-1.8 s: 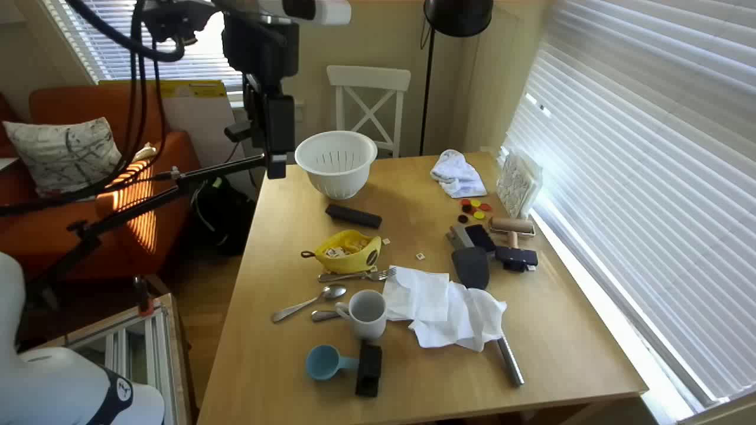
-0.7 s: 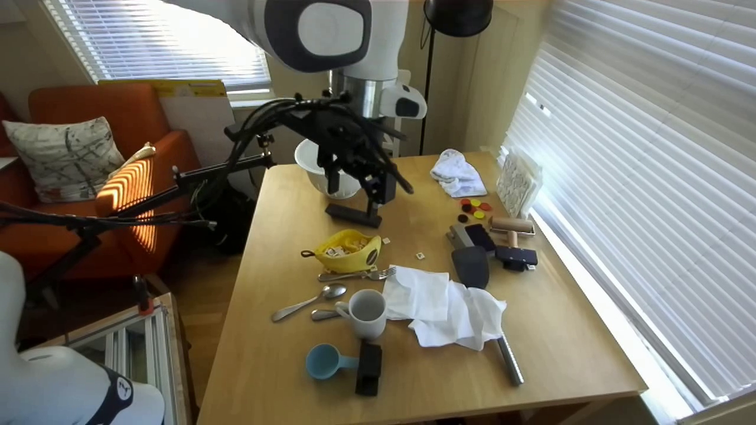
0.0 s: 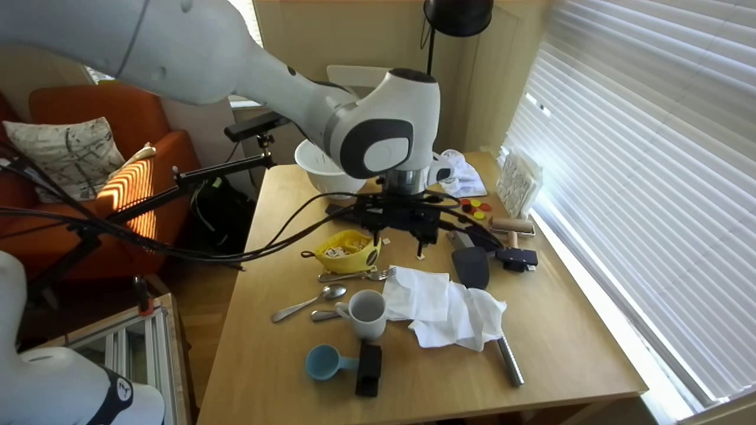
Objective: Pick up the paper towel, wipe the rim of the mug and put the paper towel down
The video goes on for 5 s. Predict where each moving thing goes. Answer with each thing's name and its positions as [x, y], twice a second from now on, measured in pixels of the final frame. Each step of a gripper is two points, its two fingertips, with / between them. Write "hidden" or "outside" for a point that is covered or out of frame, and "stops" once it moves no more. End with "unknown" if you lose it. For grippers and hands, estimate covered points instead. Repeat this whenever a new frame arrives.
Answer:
white paper towel: [417, 294] [417, 294] [417, 294] [417, 294] [417, 294] [417, 294] [417, 292] [418, 285] [408, 285] [390, 293] [379, 301]
gripper: [419, 254]/[379, 245] [423, 258]/[384, 249] [433, 274]/[396, 268] [434, 283]/[399, 279] [431, 289]/[401, 286] [426, 294]/[404, 293] [423, 289]/[419, 289] [432, 270]/[431, 270] [412, 265]/[412, 265] [376, 264]/[375, 264] [358, 276]/[357, 276]

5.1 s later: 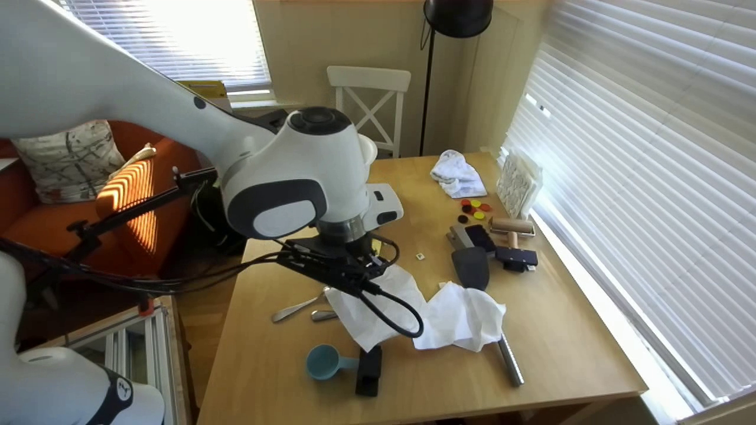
white paper towel: [376, 303] [387, 309] [398, 312] [392, 317] [386, 322] [384, 324] [390, 318] [394, 313] [389, 314] [382, 324] [383, 329]
gripper: [361, 282]/[361, 282] [375, 295]/[375, 295] [380, 293]/[379, 292] [354, 300]/[354, 300] [354, 316]/[354, 316] [371, 316]/[371, 316] [378, 305]/[378, 305] [372, 293]/[372, 293] [361, 296]/[361, 296] [359, 310]/[358, 310] [364, 317]/[364, 316]

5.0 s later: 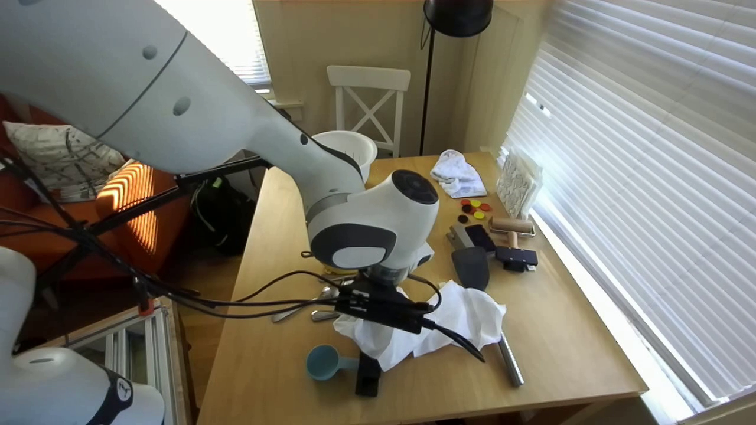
white paper towel: [383, 329] [389, 326] [395, 322] [401, 317] [397, 312] [390, 318] [392, 323] [403, 317] [403, 309] [408, 302] [415, 267]
gripper: [364, 317]/[364, 316] [366, 319]/[365, 319] [379, 313]/[378, 313] [381, 300]/[380, 300] [370, 296]/[370, 296] [368, 311]/[368, 311] [379, 316]/[379, 315] [388, 303]/[388, 303] [382, 291]/[381, 291] [387, 285]/[386, 285] [415, 227]/[415, 227]

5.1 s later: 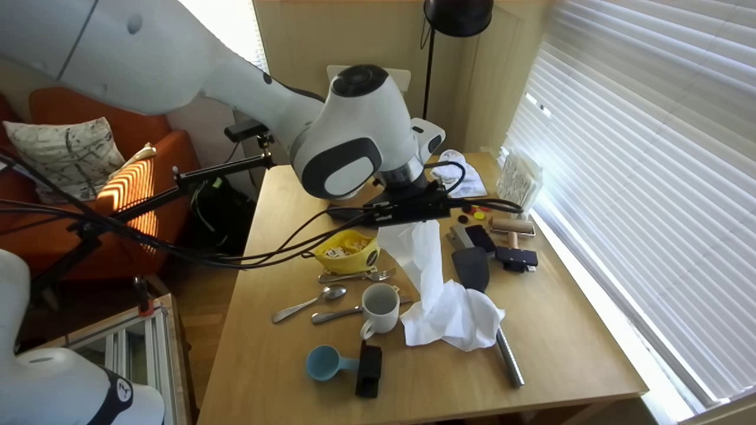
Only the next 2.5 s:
white paper towel: [417, 255] [428, 271] [438, 288] [448, 301] [453, 297] [457, 293]
gripper: [423, 219]/[423, 219] [452, 240]/[452, 240] [478, 283]/[477, 282] [464, 311]/[464, 311] [460, 299]/[441, 290] [437, 281]/[407, 253]

